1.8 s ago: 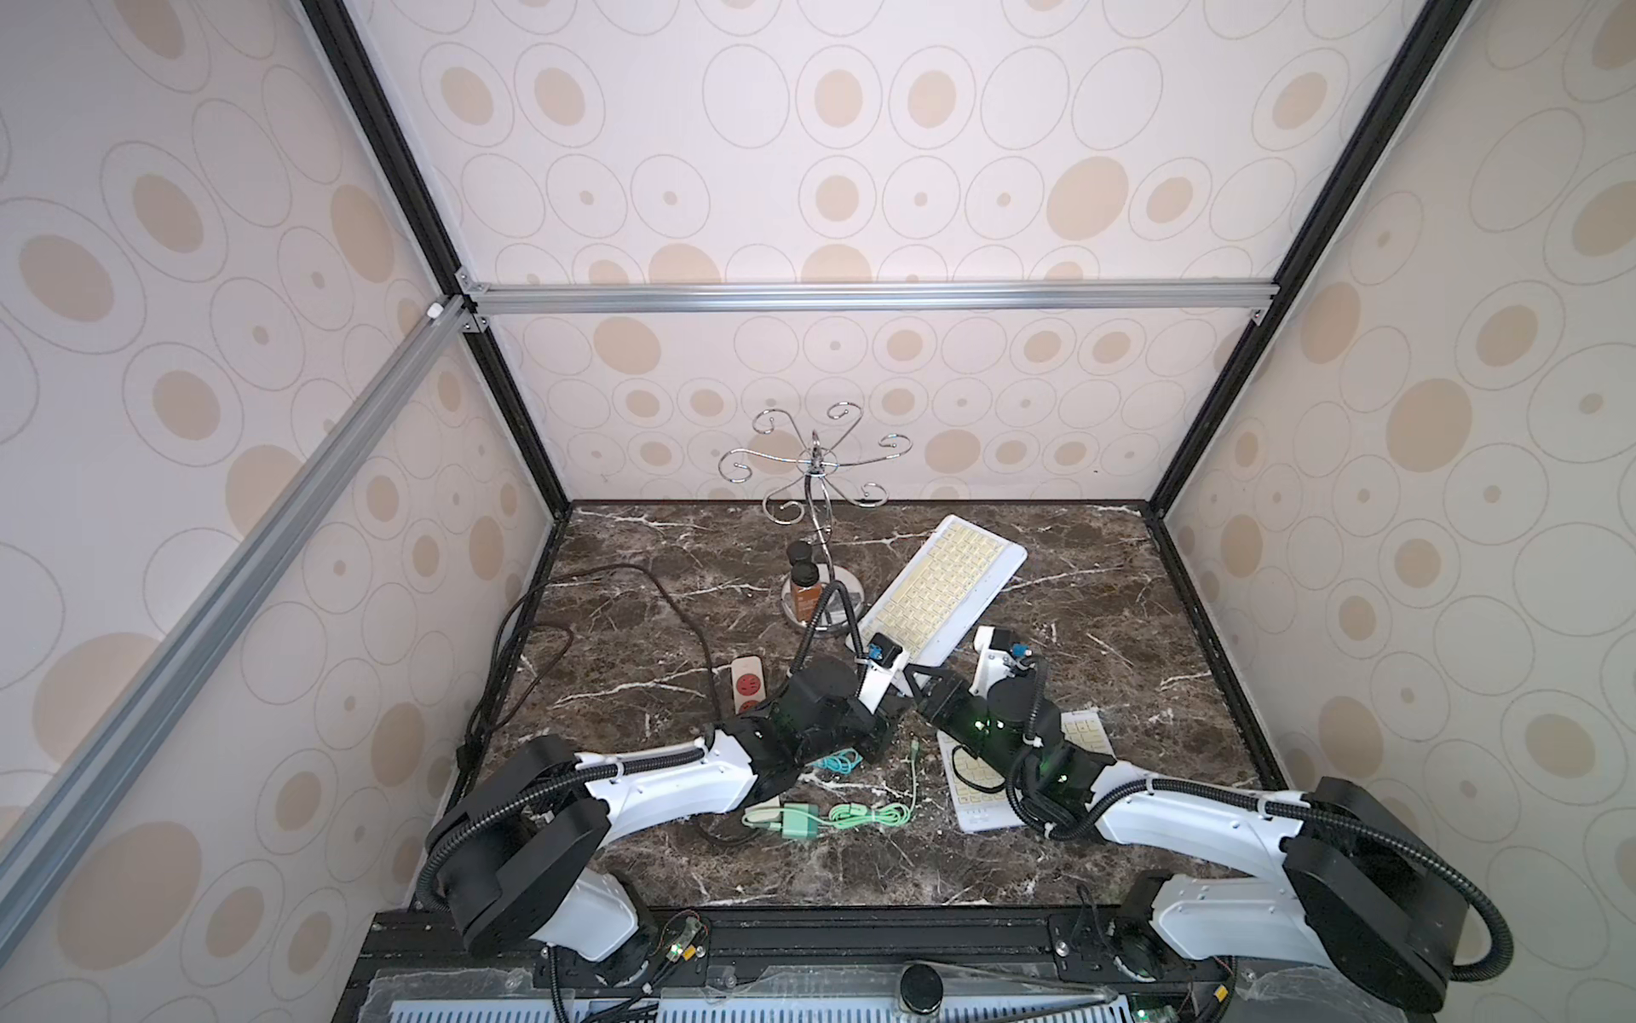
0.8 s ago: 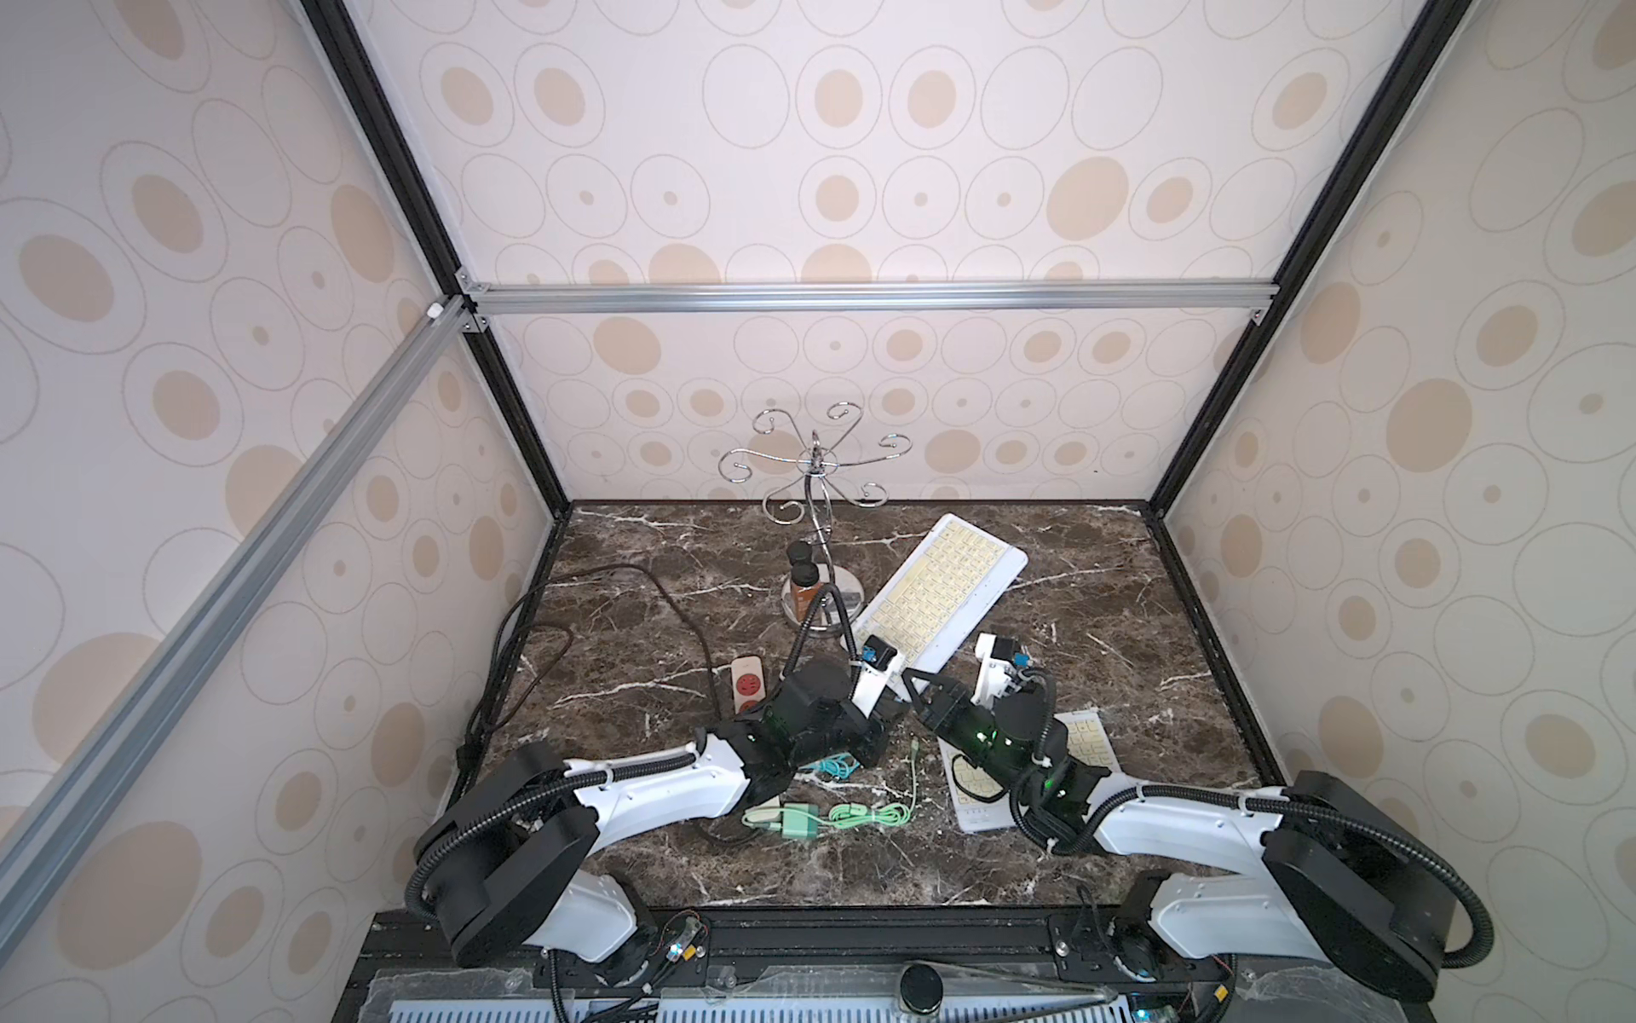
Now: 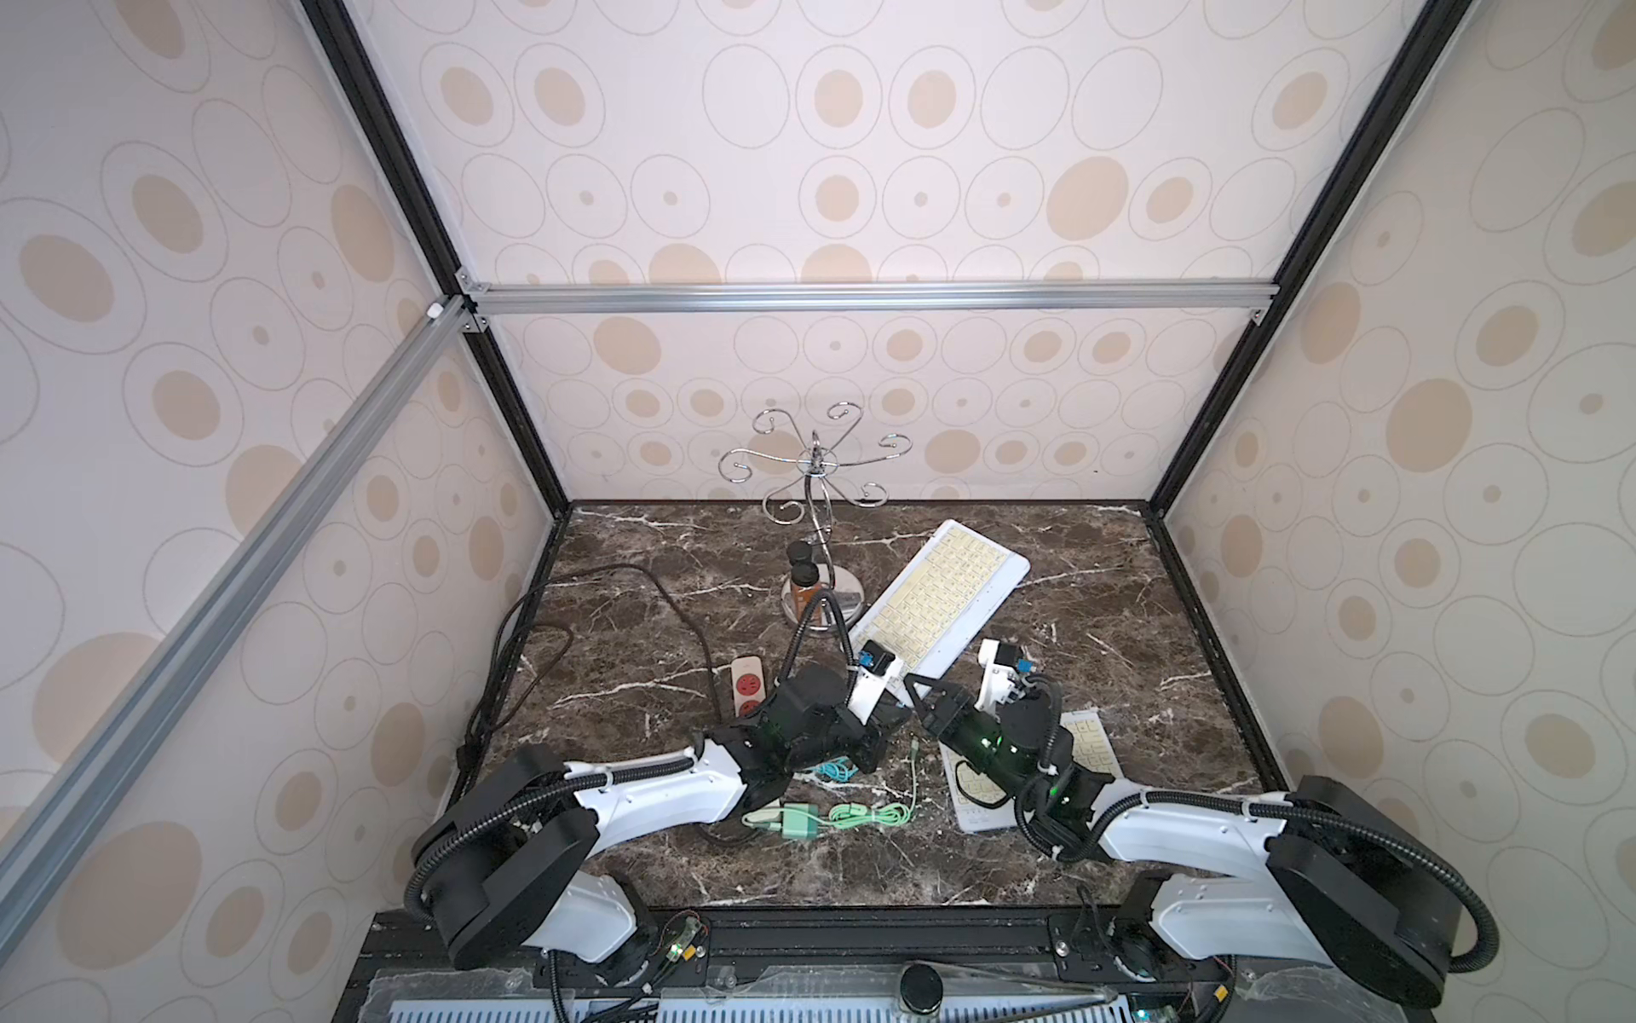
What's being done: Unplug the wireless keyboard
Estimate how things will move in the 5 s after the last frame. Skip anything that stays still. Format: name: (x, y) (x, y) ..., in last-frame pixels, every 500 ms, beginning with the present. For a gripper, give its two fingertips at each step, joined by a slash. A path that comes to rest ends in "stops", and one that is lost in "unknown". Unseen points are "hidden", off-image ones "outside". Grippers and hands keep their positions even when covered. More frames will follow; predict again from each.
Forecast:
white wireless keyboard: (938, 606) (933, 614) (930, 621) (985, 638) (1038, 670) (1007, 650) stops
robot's left gripper: (905, 711)/(908, 714) (904, 717)/(906, 720) (903, 721)/(906, 724) (910, 735)/(912, 738) (895, 727)/(898, 730) (886, 732)/(888, 734) (884, 738)/(885, 740) (881, 730)/(890, 737) (853, 666)/(894, 692) (699, 637)/(754, 636) (671, 668)/(729, 658)
robot's right gripper: (910, 674)/(912, 674) (909, 679)/(910, 679) (910, 683)/(910, 684) (955, 690)/(956, 692) (986, 706)/(987, 708) (959, 683)/(959, 685) (943, 667)/(946, 688) (958, 664)/(976, 713) (954, 663)/(984, 709) (958, 677)/(997, 719) (945, 668)/(985, 705)

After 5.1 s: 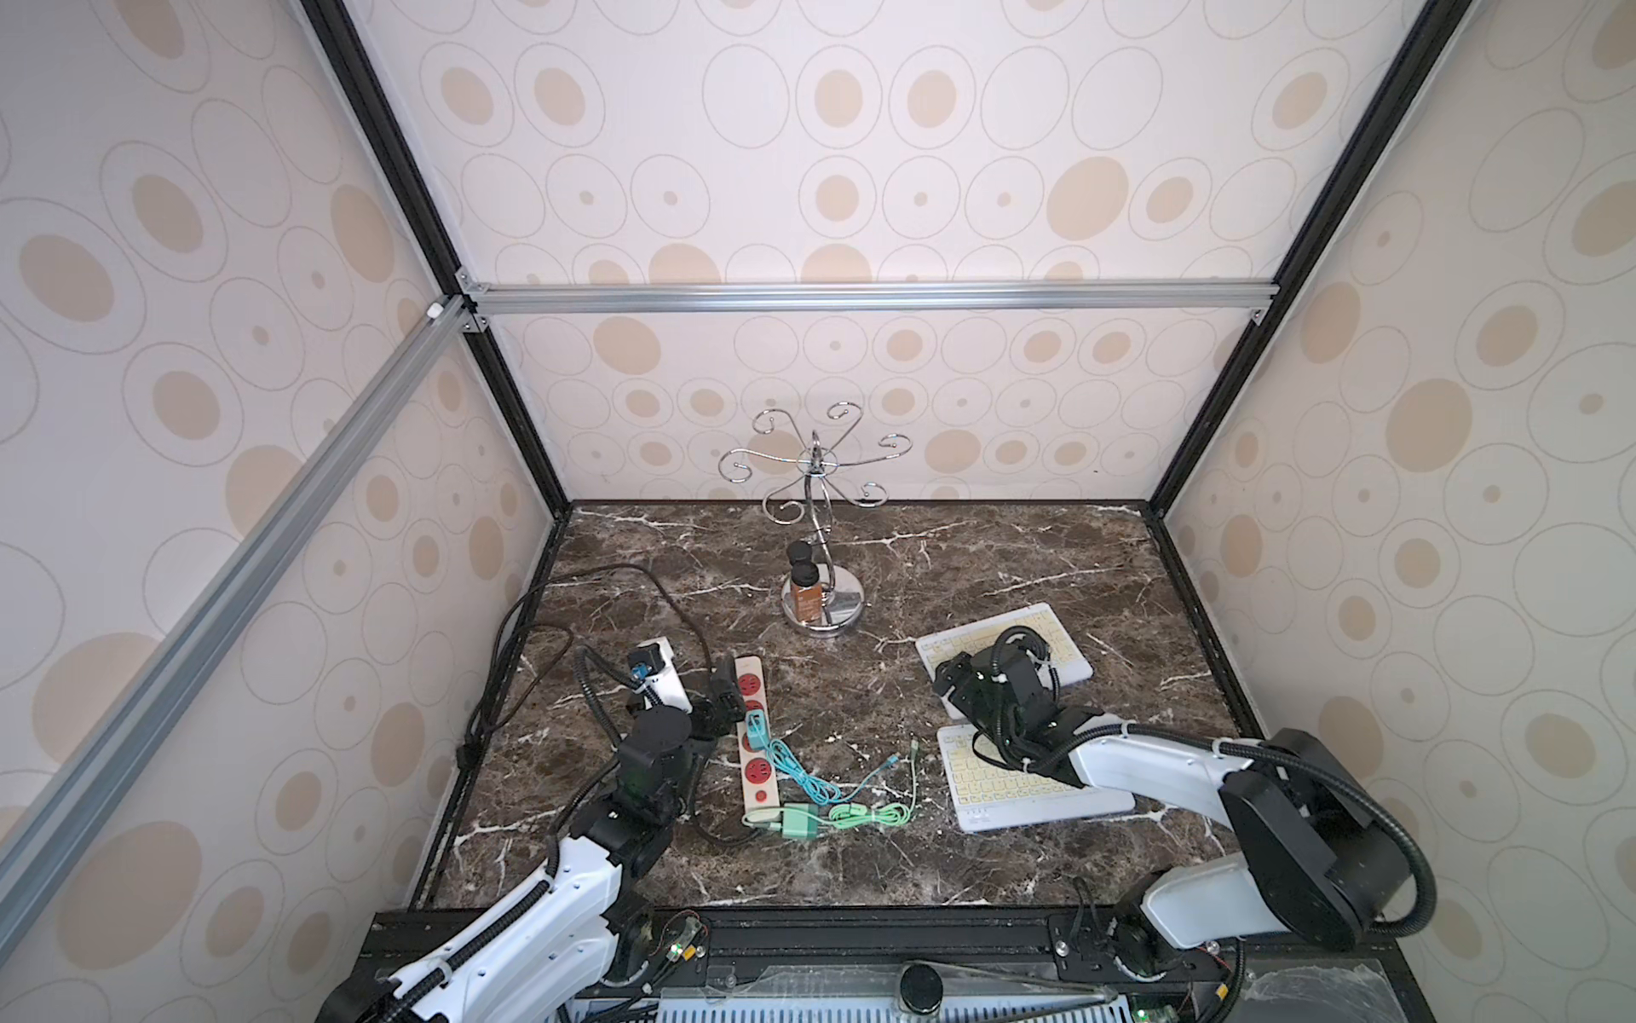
robot's left gripper: (668, 669)/(726, 657) (675, 677)/(709, 663) (712, 684)/(723, 679) (728, 682)/(734, 679) (734, 684)/(739, 682) (739, 684)/(742, 682) (735, 677)/(739, 675) (761, 681)/(762, 680) (782, 678)/(782, 678) (785, 668)/(785, 668) (784, 666)/(784, 666)
robot's right gripper: (944, 666)/(985, 701) (858, 712)/(898, 709) (773, 759)/(805, 746) (750, 731)/(791, 715) (741, 733)/(779, 717) (749, 728)/(774, 718) (758, 722)/(774, 716) (779, 717)/(794, 714) stops

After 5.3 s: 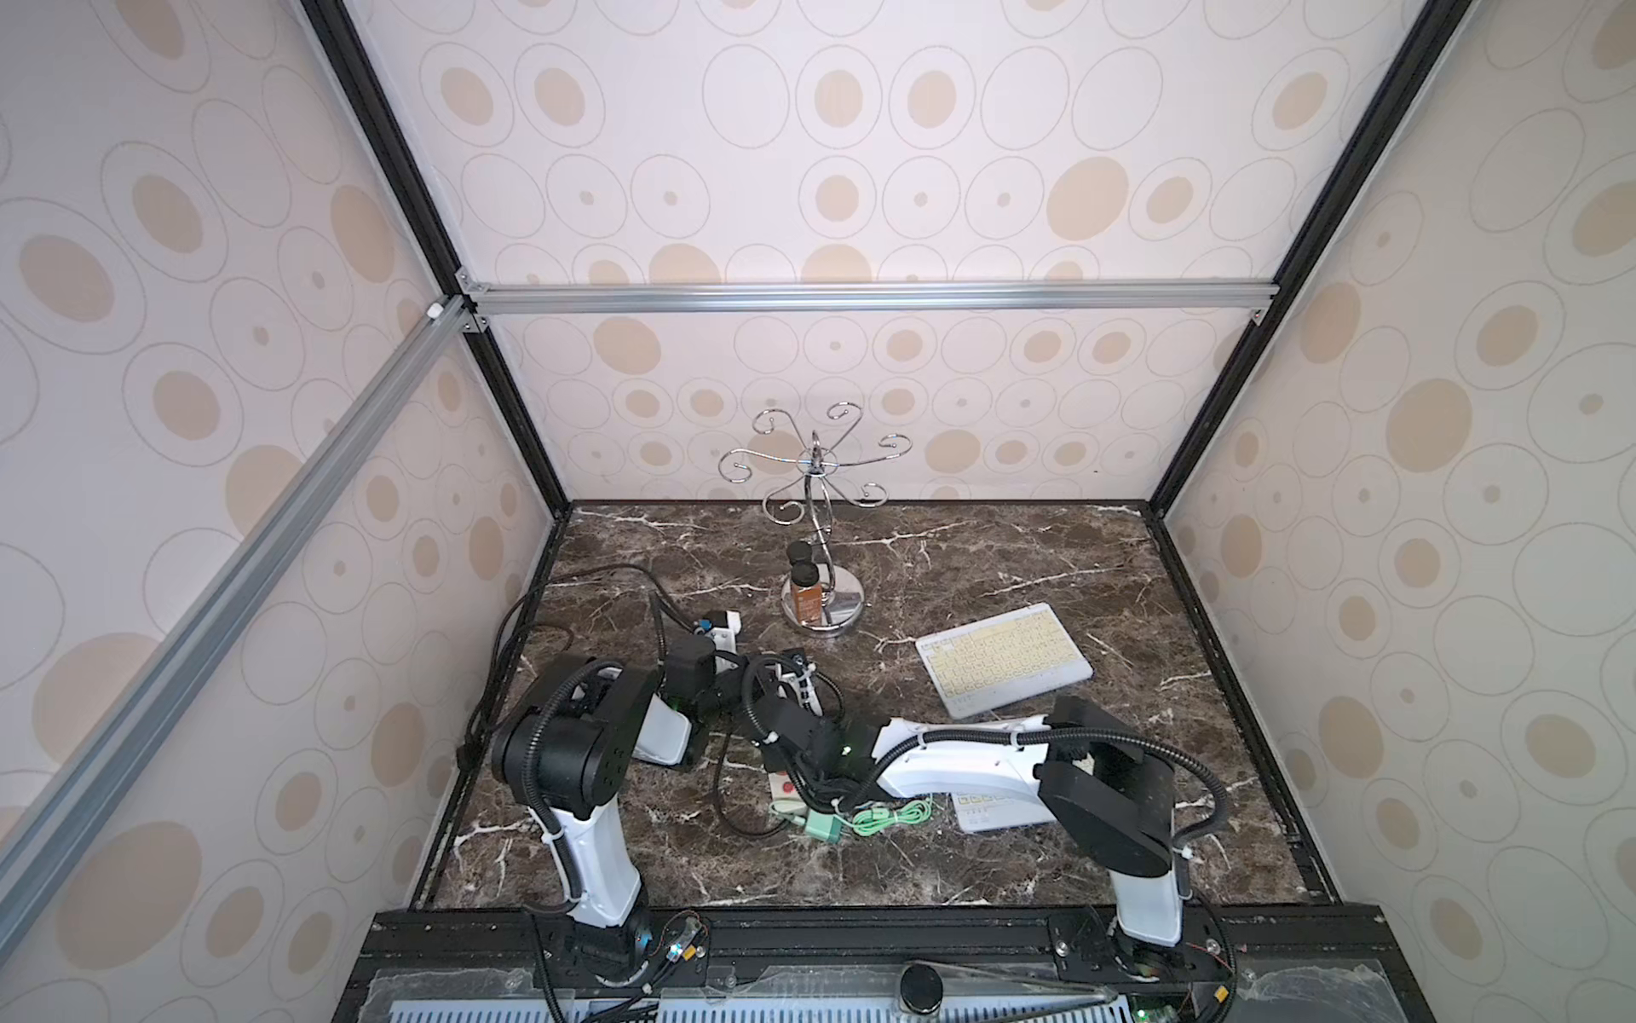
teal charger plug: hidden hidden hidden hidden (779, 713) (778, 712) (775, 699) (772, 680) (829, 665) hidden hidden
robot's right gripper: (778, 715)/(794, 713) (774, 714)/(789, 710) (774, 715)/(789, 711) (775, 713)/(790, 709) (775, 715)/(790, 710) (775, 714)/(789, 709) (770, 705)/(784, 700) (760, 678)/(775, 674) (822, 657)/(838, 654) (860, 679)/(876, 675) (847, 704)/(862, 698)

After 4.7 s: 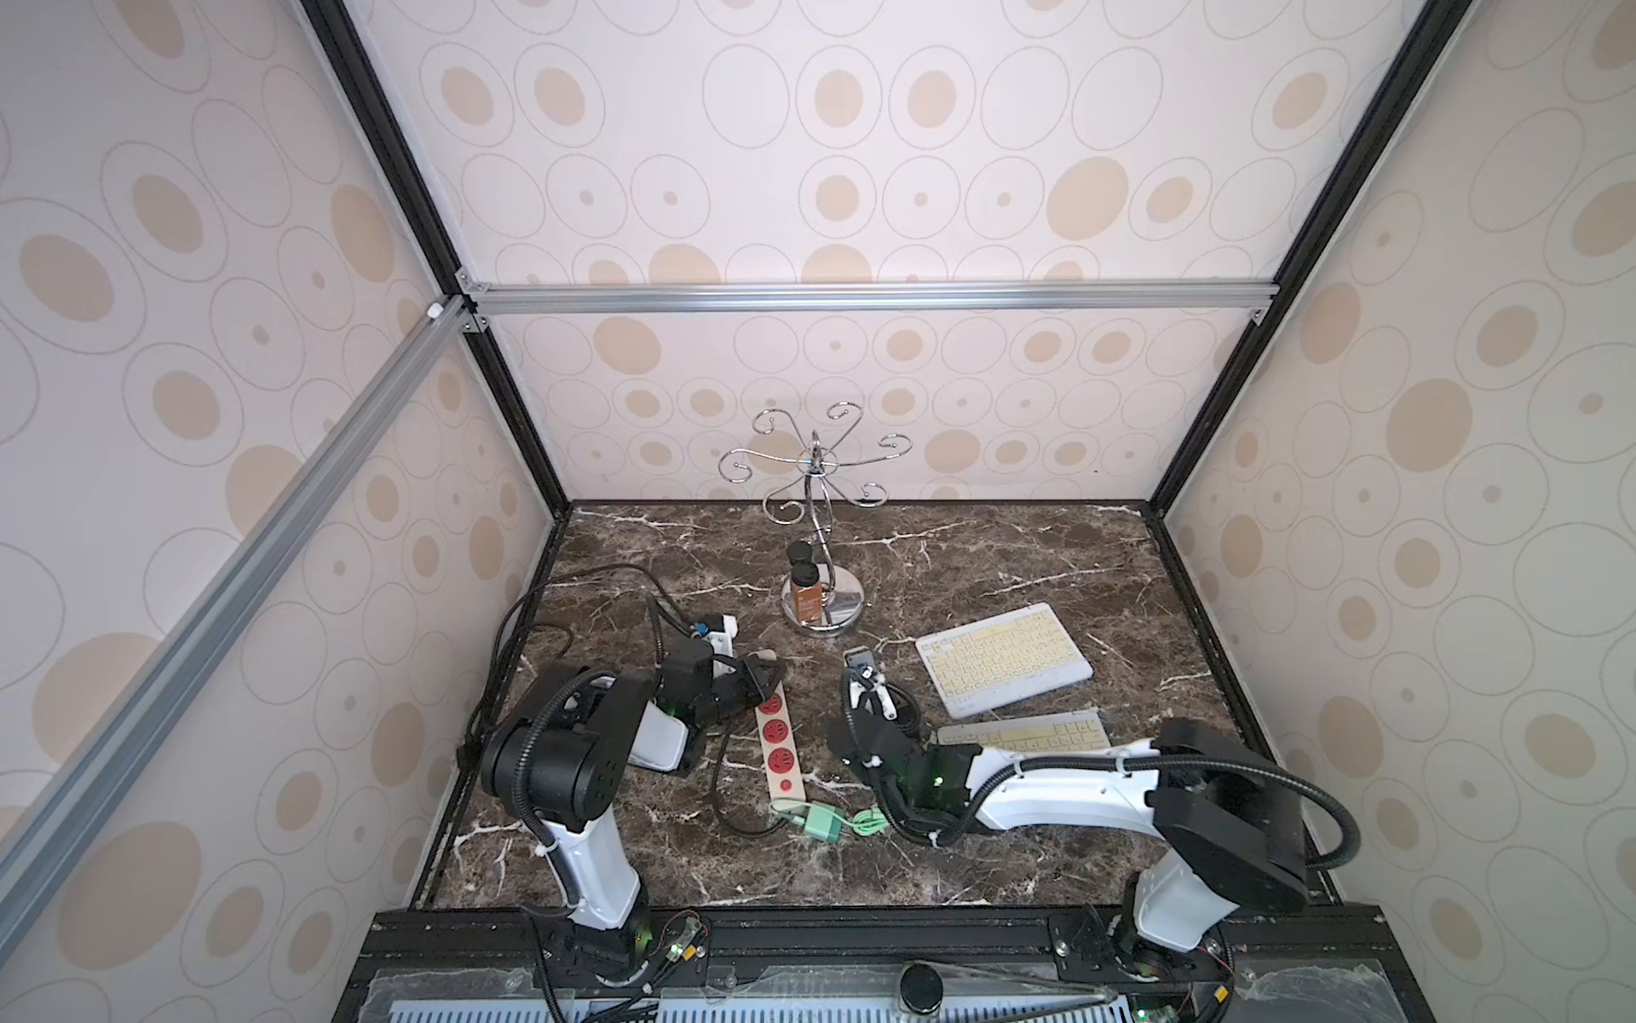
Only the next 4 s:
robot's left gripper: (780, 667)/(781, 667) (764, 675)/(764, 675) (732, 662)/(737, 660) (705, 660)/(721, 656) (638, 660)/(682, 648) (594, 683)/(663, 670) (602, 654)/(669, 645) (600, 640)/(666, 631) (600, 641)/(666, 632)
robot's right gripper: (852, 687)/(867, 682) (845, 709)/(859, 703) (834, 705)/(853, 697) (818, 724)/(862, 703) (927, 618)/(1004, 617) (1074, 659)/(1147, 667) (1049, 639)/(1113, 637) stops

